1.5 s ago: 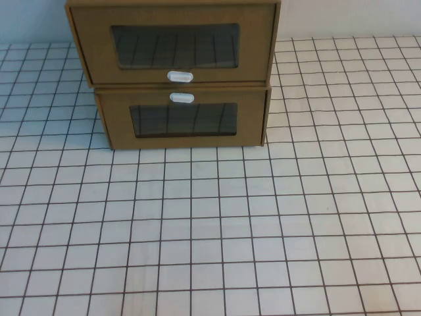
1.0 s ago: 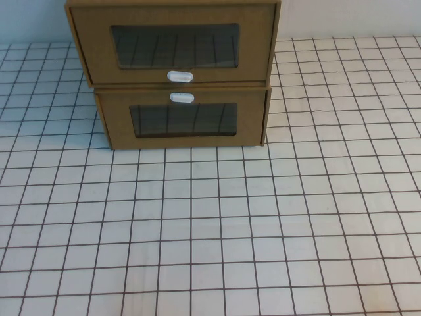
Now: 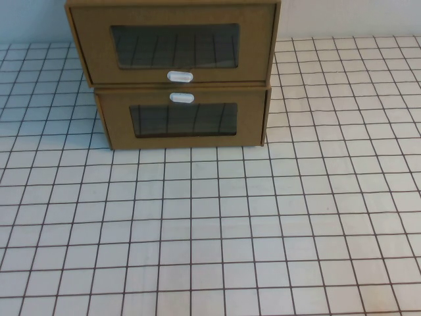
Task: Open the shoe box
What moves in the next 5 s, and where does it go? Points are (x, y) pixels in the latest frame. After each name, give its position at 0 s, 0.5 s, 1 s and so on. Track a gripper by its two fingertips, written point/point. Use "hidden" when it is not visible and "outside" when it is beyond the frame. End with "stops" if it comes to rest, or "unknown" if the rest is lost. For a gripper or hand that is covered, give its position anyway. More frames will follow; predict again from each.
right gripper: outside outside outside outside outside outside outside outside (295, 171)/(305, 199) (244, 131)/(249, 155) (194, 92)/(192, 111)

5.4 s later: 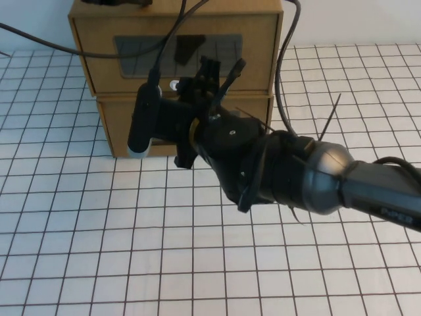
brown cardboard shoe box drawer with window and white handle: (178, 54) (178, 54) (178, 53) (178, 53) (178, 52) (178, 52) (178, 53) (179, 69) (180, 89) (177, 102) (174, 107)
right gripper: (184, 80)/(182, 94) (176, 80)/(175, 93) (181, 79)/(180, 92) (186, 77)/(185, 90) (186, 76)/(185, 89) (186, 76)/(185, 88) (185, 80)/(184, 89) (188, 119)/(187, 128) (194, 166)/(192, 177) (216, 183)/(212, 201) (271, 150)/(258, 184)

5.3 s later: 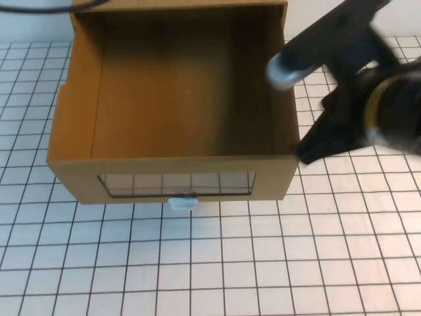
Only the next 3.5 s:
right gripper: (324, 101)/(299, 151) (390, 115)/(394, 132) outside outside outside outside outside outside

